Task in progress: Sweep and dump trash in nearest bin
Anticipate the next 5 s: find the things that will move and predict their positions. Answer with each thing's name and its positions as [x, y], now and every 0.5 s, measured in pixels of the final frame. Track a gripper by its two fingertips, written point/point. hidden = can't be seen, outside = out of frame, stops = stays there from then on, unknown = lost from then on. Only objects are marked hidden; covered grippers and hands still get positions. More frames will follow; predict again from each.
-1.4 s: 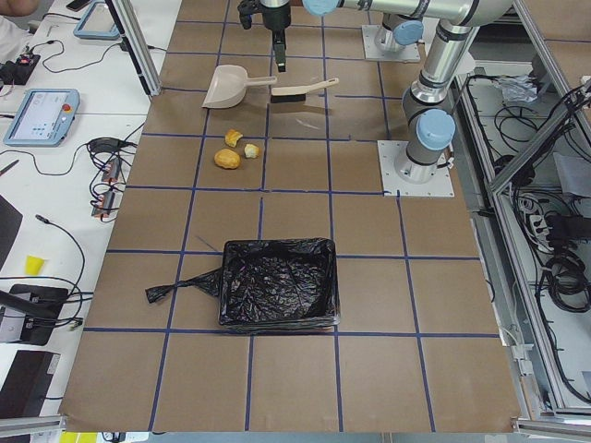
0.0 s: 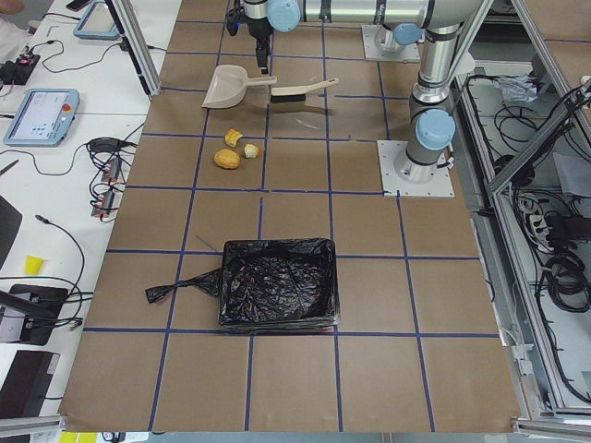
beige dustpan: [230, 86] [230, 86] [230, 86] [230, 86] [229, 84] [228, 82] [218, 79] [209, 86] [206, 102] [213, 128] [221, 155]
robot's left gripper: [265, 75]/[267, 57] [258, 78]/[261, 61] [260, 86]/[265, 70] [266, 88]/[271, 73] [267, 90]/[270, 77] [267, 86]/[268, 81] [257, 82]/[259, 77] [245, 93]/[249, 88] [239, 115]/[246, 111] [237, 151]/[246, 148] [238, 182]/[249, 179]
robot's right gripper: outside outside outside outside outside outside outside outside outside outside [293, 11]/[297, 3]

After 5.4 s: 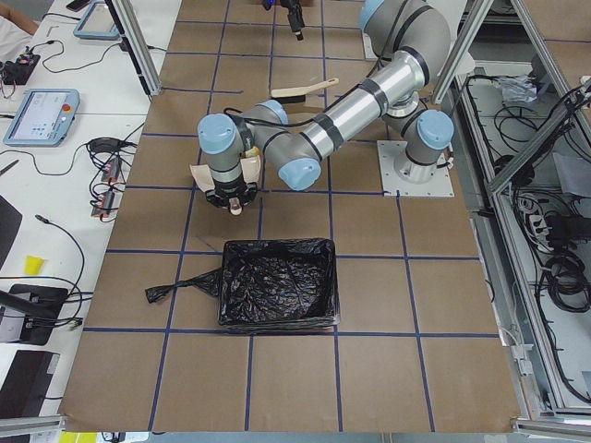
beige dustpan: [227, 177] [227, 182] [228, 184] [232, 181] [237, 178] stops
beige brush with black bristles: [299, 91] [299, 91] [299, 91] [299, 91] [299, 91] [299, 91] [299, 92] [299, 92] [297, 91] [292, 87] [285, 87]
robot's left gripper: [233, 210]/[243, 207] [224, 218]/[234, 217] [227, 217]/[237, 216] [232, 215]/[242, 214] [236, 211]/[245, 211] stops
robot's right gripper: [300, 39]/[301, 28] [317, 74]/[315, 59] [328, 92]/[324, 77] [327, 90]/[323, 79] [324, 87]/[320, 76] [322, 91]/[319, 81] [325, 92]/[321, 83] [324, 91]/[323, 88] [324, 91]/[323, 87] [317, 88]/[317, 84] [310, 94]/[313, 91]

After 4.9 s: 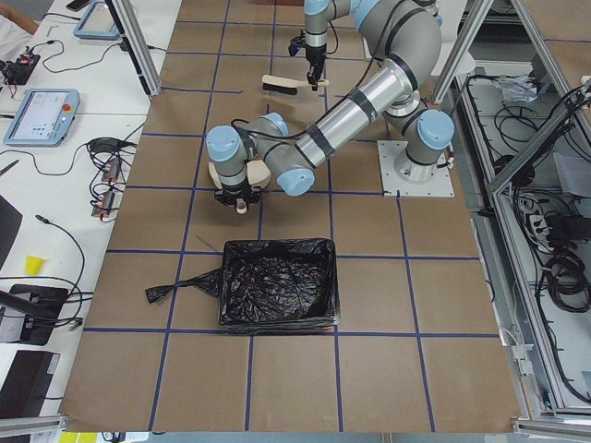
beige dustpan: [240, 174] [240, 174] [240, 174] [240, 174] [240, 174] [239, 174] [238, 174] [236, 174] [233, 174] [229, 175] [233, 186]
beige brush with black bristles: [289, 85] [276, 94] [267, 101] hidden hidden hidden hidden hidden [286, 96] [293, 92] [301, 88]
orange-brown potato-like lump: hidden hidden hidden hidden [223, 168] [223, 169] [222, 171] [221, 171] [219, 171] [214, 178] [218, 196]
robot's left gripper: [239, 209]/[248, 208] [240, 209]/[249, 208] [240, 209]/[249, 208] [239, 209]/[249, 208] [239, 209]/[248, 208] [239, 209]/[248, 208] [239, 205]/[248, 204] [238, 203]/[248, 202] [240, 205]/[250, 203] [243, 206]/[253, 203] [255, 228]/[264, 222]
robot's right gripper: [313, 91]/[315, 87] [295, 104]/[299, 101] [276, 124]/[281, 122] [275, 146]/[280, 143] [285, 148]/[286, 143] [287, 147]/[285, 142] [283, 149]/[280, 145] [291, 129]/[290, 124] [307, 106]/[307, 102] [325, 90]/[325, 86] [328, 90]/[328, 87]

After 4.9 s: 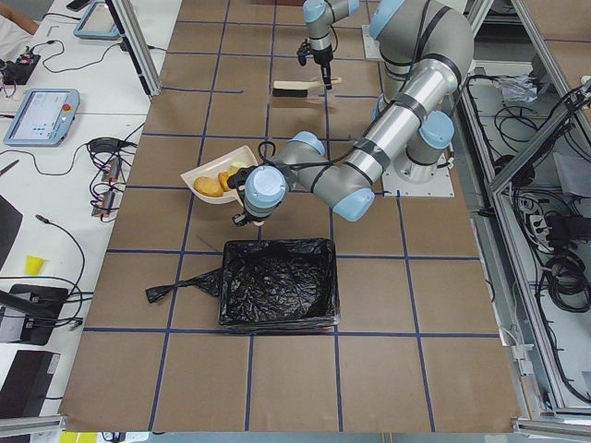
beige dustpan: [225, 177] [255, 209] [285, 240] [304, 266] [307, 285] [301, 297] [297, 303] [291, 302] [280, 290] [266, 269] [251, 247]
orange-brown potato-like lump: [209, 186] [242, 221] [276, 256] [296, 283] [294, 289] [277, 274] [265, 269] stops
yellow-orange food chunk: [227, 178] [260, 210] [292, 242] [313, 267] [315, 279] [303, 279] stops
pale yellow food chunk: [238, 168] [268, 197] [298, 226] [318, 251] [319, 263] [309, 265] [308, 270] [297, 265] [287, 260] stops
robot's left gripper: [250, 219]/[259, 214] [283, 252]/[291, 244] [338, 283]/[345, 273] [365, 301]/[371, 291] [368, 318]/[376, 307] [354, 323]/[363, 314] [345, 324]/[355, 315] [340, 316]/[351, 307] [329, 302]/[340, 294] [320, 290]/[333, 283] [292, 255]/[304, 250]
robot's right gripper: [328, 90]/[328, 86] [329, 91]/[329, 88] [327, 93]/[327, 84] [317, 86]/[318, 74] [291, 35]/[292, 23] outside stops

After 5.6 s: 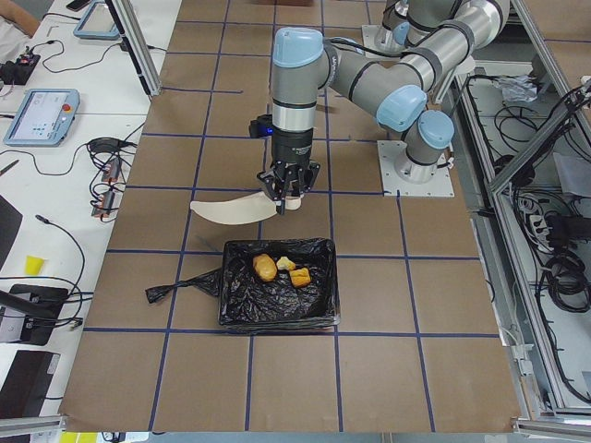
beige dustpan: [241, 209] [223, 178] [206, 148] [203, 123] [203, 107] [204, 99] [205, 96] [207, 94] stops
robot's left gripper: [281, 214]/[293, 210] [255, 175]/[265, 172] [242, 151]/[250, 147] [239, 122]/[245, 118] [242, 108]/[246, 103] [245, 99]/[248, 93] [244, 93]/[246, 87] [248, 93]/[250, 88] stops

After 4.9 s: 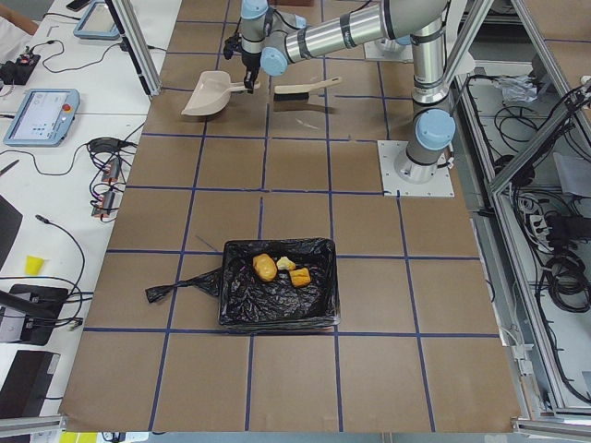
beige dustpan: [211, 93] [213, 93] [216, 91] [224, 86] [229, 84] [230, 86] stops
robot's left gripper: [251, 93]/[253, 88] [251, 94]/[253, 88] [254, 90]/[256, 85] [263, 84]/[265, 78] [267, 83]/[268, 77] [265, 86]/[268, 74] [259, 85]/[261, 68] [265, 86]/[265, 68] [277, 71]/[276, 53] [281, 64]/[281, 48] [281, 64]/[281, 48]

